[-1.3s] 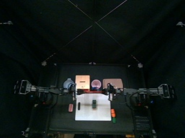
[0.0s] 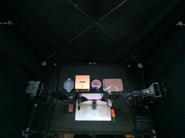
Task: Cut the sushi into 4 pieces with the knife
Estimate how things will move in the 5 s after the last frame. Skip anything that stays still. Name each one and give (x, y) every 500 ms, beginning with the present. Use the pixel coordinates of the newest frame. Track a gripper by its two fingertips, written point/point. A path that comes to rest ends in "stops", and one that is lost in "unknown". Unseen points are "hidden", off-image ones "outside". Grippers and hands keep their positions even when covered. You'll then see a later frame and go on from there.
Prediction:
red knife: (94, 99) (94, 101) (94, 101) (94, 101) (94, 102) (94, 102) (94, 99) (95, 101) (95, 103) stops
dark sushi end piece: (94, 101) (94, 101) (94, 101) (94, 101) (94, 101) (95, 101) (95, 98) stops
left gripper: (88, 99)/(88, 100) (89, 100)/(89, 101) (89, 101)/(89, 102) (89, 101)/(89, 102) (89, 101)/(89, 102) (89, 101)/(89, 102) (89, 98)/(89, 99) (89, 100)/(89, 101) (89, 102)/(89, 103) stops
right gripper: (100, 99)/(100, 100) (100, 100)/(100, 101) (100, 101)/(100, 102) (100, 101)/(100, 102) (100, 101)/(100, 102) (100, 101)/(100, 102) (100, 98)/(100, 99) (100, 100)/(100, 102) (101, 102)/(101, 103) (100, 103)/(100, 104) (100, 104)/(100, 105)

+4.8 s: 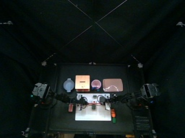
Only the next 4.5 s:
red knife: (95, 104) (95, 104) (94, 103) (94, 103) (94, 106) (94, 106) (94, 106) (94, 107) (94, 110) (94, 110)
left gripper: (89, 103)/(89, 104) (89, 103)/(89, 104) (89, 102)/(89, 103) (89, 102)/(89, 104) (88, 105)/(88, 106) (88, 106)/(88, 107) (88, 106)/(88, 107) (88, 107)/(88, 108) (89, 109)/(89, 111) (89, 109)/(89, 110)
right gripper: (100, 104)/(100, 105) (100, 104)/(100, 105) (100, 102)/(100, 104) (100, 103)/(100, 104) (100, 105)/(100, 107) (100, 106)/(100, 107) (100, 106)/(100, 107) (100, 107)/(100, 108) (100, 110)/(100, 111) (100, 109)/(100, 111)

